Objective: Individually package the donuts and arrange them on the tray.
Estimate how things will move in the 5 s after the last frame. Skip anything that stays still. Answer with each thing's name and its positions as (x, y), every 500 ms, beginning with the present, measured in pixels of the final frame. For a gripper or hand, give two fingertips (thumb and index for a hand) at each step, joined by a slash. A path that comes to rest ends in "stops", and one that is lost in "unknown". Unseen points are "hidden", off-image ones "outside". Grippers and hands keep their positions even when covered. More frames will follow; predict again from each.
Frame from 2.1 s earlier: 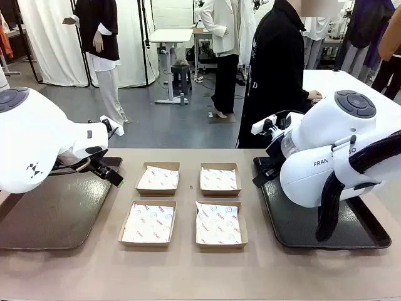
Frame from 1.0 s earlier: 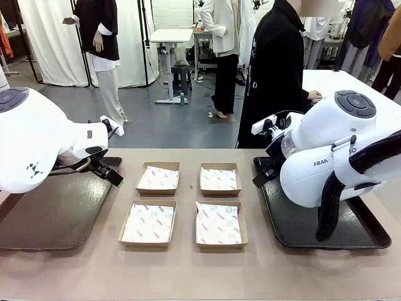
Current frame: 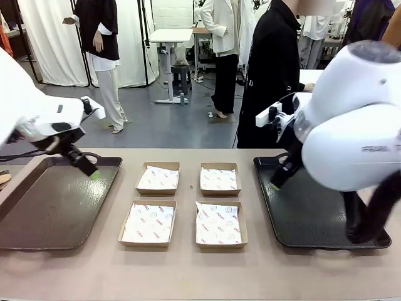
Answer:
small black serving tray: hidden hidden hidden (287, 101) (249, 98) (222, 101) (211, 110) (199, 120) (184, 126) (177, 129) (179, 127)
red glazed donut: hidden hidden hidden (283, 100) (241, 97) (210, 98) (196, 108) (181, 117) (164, 123) (157, 127) (160, 127)
yellow sprinkled donut: hidden hidden hidden (267, 94) (232, 89) (208, 90) (198, 98) (188, 106) (173, 110) (165, 114) (167, 113)
purple drizzled donut: hidden hidden hidden (283, 91) (252, 89) (232, 91) (225, 100) (218, 109) (205, 113) (199, 115) (200, 114)
chocolate sprinkled donut: hidden hidden hidden (301, 98) (264, 96) (238, 100) (227, 111) (216, 122) (204, 127) (198, 130) (200, 129)
hand on the left: outside outside outside (260, 98)/(259, 104) (218, 92)/(216, 98) (187, 92)/(185, 98) (173, 99)/(170, 105) (159, 107)/(154, 113) (140, 111)/(135, 118) (132, 115)/(127, 121) (134, 115)/(129, 122)
hand on the right: (311, 89)/(316, 88) (311, 90)/(317, 90) (311, 90)/(317, 91) (299, 91)/(305, 94) (270, 91)/(276, 96) (253, 96)/(258, 100) (248, 107)/(253, 111) (244, 118)/(249, 122) (233, 122)/(238, 125) (227, 124)/(232, 127) (227, 123)/(232, 125)
robot's left gripper: (96, 178)/(78, 161) (52, 194)/(36, 176) (57, 194)/(41, 176) (47, 178)/(36, 182) outside/(6, 158) outside outside stops
robot's right gripper: (296, 167)/(275, 186) (346, 180)/(323, 202) (341, 180)/(318, 201) (355, 171)/(341, 163) (397, 168)/outside outside (399, 204)/outside stops

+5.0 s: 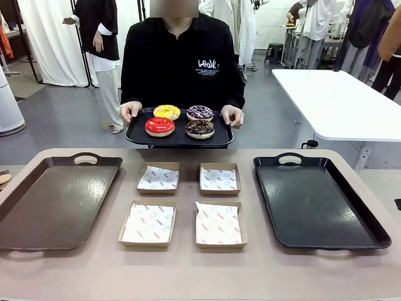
small black serving tray: (179, 127) (192, 124) (202, 122) (197, 119) (193, 116) (191, 115) stops
red glazed donut: (160, 127) (172, 123) (183, 120) (179, 118) (175, 115) (174, 115) stops
yellow sprinkled donut: (167, 113) (178, 110) (188, 108) (183, 106) (180, 104) stops
purple drizzled donut: (200, 114) (211, 110) (219, 109) (214, 107) (210, 105) (208, 104) stops
chocolate sprinkled donut: (200, 129) (212, 125) (220, 123) (215, 120) (211, 118) (210, 117) (208, 116) stops
hand on the left: (134, 115)/(129, 122) (147, 113)/(142, 120) (158, 112)/(153, 117) (155, 111)/(149, 116) (153, 111)/(146, 115) stops
hand on the right: (227, 123)/(232, 125) (239, 119)/(244, 122) (246, 117)/(251, 120) (240, 116)/(246, 118) (235, 114)/(241, 116) (231, 115)/(238, 117) stops
robot's right gripper: (400, 205)/outside (400, 205)/outside (397, 201)/outside (328, 152)/(317, 128) (288, 154)/(264, 142) (283, 163)/(256, 154) (283, 162)/(256, 153) (282, 166)/(255, 159) (264, 166)/(237, 163) (250, 170)/(225, 167) (249, 177)/(224, 174)

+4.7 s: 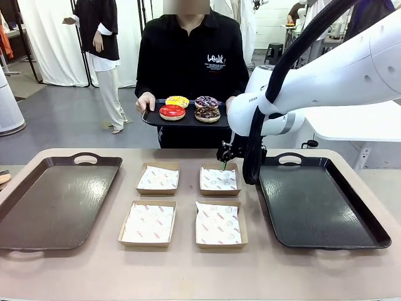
small black serving tray: (189, 114) (190, 114) (190, 114) (190, 114) (191, 114) (192, 114) (191, 116) (190, 117) (192, 120) (193, 122) (192, 124)
red glazed donut: (172, 112) (172, 112) (172, 113) (173, 113) (173, 112) (174, 112) (173, 115) (172, 116) (174, 119) (176, 122) (174, 124)
yellow sprinkled donut: (177, 102) (177, 102) (178, 103) (179, 103) (179, 102) (179, 102) (179, 105) (178, 105) (179, 108) (179, 110) (178, 112)
purple drizzled donut: (206, 103) (206, 103) (207, 103) (208, 103) (208, 103) (209, 102) (208, 104) (206, 104) (205, 98) (206, 99) (208, 113)
paper-lined cardboard box: (220, 179) (220, 179) (220, 179) (219, 180) (219, 168) (220, 153) (216, 139) (215, 135) stops
hand on the left: (152, 110)/(144, 113) (152, 110)/(144, 113) (153, 110)/(145, 113) (154, 110)/(145, 113) (154, 109)/(145, 112) (153, 106)/(145, 113) (176, 95)/(185, 92) (196, 102)/(212, 98) (198, 101)/(216, 94) (191, 99)/(207, 93) (176, 101)/(183, 102)
robot's right gripper: (249, 172)/(224, 169) (246, 179)/(226, 177) (239, 181)/(234, 181) (238, 182)/(236, 181) (239, 175)/(239, 175) (241, 153)/(241, 153) (239, 135)/(239, 135) (236, 132)/(236, 132) stops

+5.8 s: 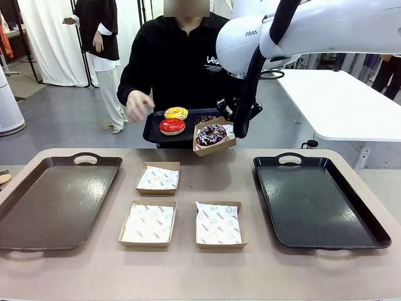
small black serving tray: (190, 126) (186, 125) (183, 124) (185, 122) (192, 119) (198, 117) stops
red glazed donut: (172, 126) (168, 125) (164, 124) (167, 122) (175, 118) (181, 116) stops
yellow sprinkled donut: (176, 114) (173, 114) (169, 114) (171, 112) (179, 108) (184, 106) stops
purple drizzled donut: (211, 136) (246, 137) (281, 138) (294, 148) (292, 154) (291, 154) (291, 154) (291, 154) (291, 154) (292, 161) (287, 169)
chocolate sprinkled donut: (207, 124) (204, 123) (201, 122) (203, 121) (209, 118) (215, 116) stops
paper-lined cardboard box: (214, 136) (250, 137) (286, 138) (300, 147) (297, 152) (296, 153) (296, 153) (296, 153) (296, 153) (297, 160) (291, 168)
hand on the left: (153, 105)/(146, 115) (147, 112)/(141, 119) (141, 119)/(136, 123) (143, 119)/(137, 122) (150, 114)/(145, 118) (157, 112)/(152, 115) stops
hand on the right: outside outside (225, 117)/(230, 121) (227, 117)/(232, 120) (234, 115)/(238, 119) (239, 113)/(243, 117) stops
robot's left gripper: outside (1, 141)/outside (50, 114)/(32, 140) (103, 121)/(77, 136) (125, 140)/(97, 147) (141, 149)/(114, 154) (149, 159)/(123, 164) (149, 160)/(123, 164) (149, 160)/(123, 164) (148, 164)/(123, 167) (153, 170)/(127, 171)
robot's right gripper: (236, 132)/(236, 132) (251, 120)/(251, 120) (314, 123)/(314, 123) (323, 144)/(323, 144) (317, 151)/(317, 151) (317, 151)/(317, 151) (317, 151)/(317, 151) (317, 151)/(317, 151) (317, 151)/(317, 151) (317, 160)/(317, 160) (311, 165)/(311, 165)

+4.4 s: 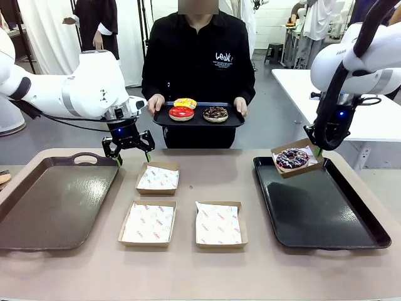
purple drizzled donut: (293, 159) (288, 170) (281, 167) (278, 168) (278, 169) stops
paper-lined cardboard box: (298, 158) (293, 169) (286, 167) (283, 167) (282, 169) (284, 171) stops
paper-lined cardboard box: (159, 178) (159, 178) (159, 178) (159, 178) (159, 178) (159, 178) (159, 178) (158, 178) (158, 166) (160, 155) (162, 144)
hand on the left: (157, 110)/(152, 114) (158, 110)/(153, 114) (159, 111)/(154, 115) (159, 112)/(154, 115) (157, 112)/(152, 115) (158, 113)/(153, 116) (158, 113)/(152, 115) (158, 112)/(152, 115) (158, 111)/(152, 114) (163, 108)/(163, 110) (170, 105)/(177, 106)
robot's left gripper: (148, 162)/(122, 166) (152, 169)/(126, 170) (153, 171)/(128, 172) (153, 171)/(128, 172) (152, 172)/(127, 173) (144, 175)/(136, 176) (142, 176)/(139, 176) (141, 175)/(140, 175) (140, 165)/(140, 165) (139, 139)/(139, 139) (145, 127)/(145, 127)
robot's right gripper: (318, 156)/(318, 156) (312, 165)/(312, 165) (305, 164)/(305, 164) (302, 164)/(301, 164) (301, 166)/(301, 166) (314, 165)/(289, 163) (312, 164)/(288, 161) (314, 160)/(288, 157) (331, 151)/(307, 141) (387, 152)/(375, 131) outside

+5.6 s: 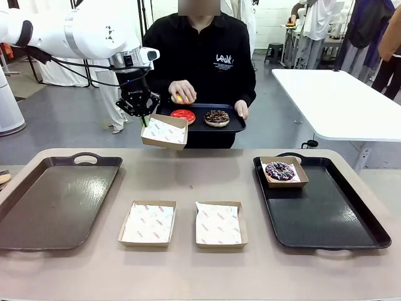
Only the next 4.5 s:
small black serving tray: (200, 119) (202, 117) (204, 117) (202, 117) (195, 117) (191, 118) (193, 118) (196, 117) stops
red glazed donut: (182, 117) (185, 117) (187, 117) (185, 117) (178, 117) (173, 117) (175, 117) (178, 116) stops
yellow sprinkled donut: (184, 97) (177, 109) (164, 133) (167, 134) (169, 134) (163, 132) (132, 134) (93, 144) (77, 157) (76, 159)
chocolate sprinkled donut: (217, 119) (219, 117) (221, 117) (218, 116) (212, 117) (208, 117) (209, 117) (212, 116) (215, 116) (216, 117)
paper-lined cardboard box: (165, 132) (165, 132) (165, 135) (165, 134) (165, 134) (160, 132) (127, 133) (87, 142) (71, 155) (70, 156)
hand on the left: (177, 100)/(194, 100) (187, 110)/(187, 114) (182, 136)/(172, 142) (169, 114)/(162, 119) (152, 106)/(147, 112) (149, 109)/(144, 114) (149, 113)/(145, 117) (152, 114)/(148, 117) (155, 113)/(151, 116) (156, 112)/(151, 116)
hand on the right: (241, 115)/(246, 119) (241, 113)/(246, 117) (242, 112)/(247, 116) (241, 113)/(246, 116) (235, 114)/(240, 118) (232, 114)/(237, 118) (233, 114)/(238, 117) (236, 113)/(241, 117) (240, 114)/(244, 118) (241, 114)/(245, 119)
robot's left gripper: (146, 127)/(146, 127) (146, 127)/(146, 127) (146, 127)/(146, 127) (146, 127)/(146, 127) (146, 127)/(146, 127) (145, 127)/(145, 127) (110, 120)/(110, 120) (62, 134)/(62, 134) (49, 147)/(48, 147) (50, 148)/(50, 148)
robot's right gripper: outside outside outside outside outside outside (387, 136)/(373, 114) (328, 159)/(302, 151) (307, 180)/(279, 176) (308, 180)/(279, 176)

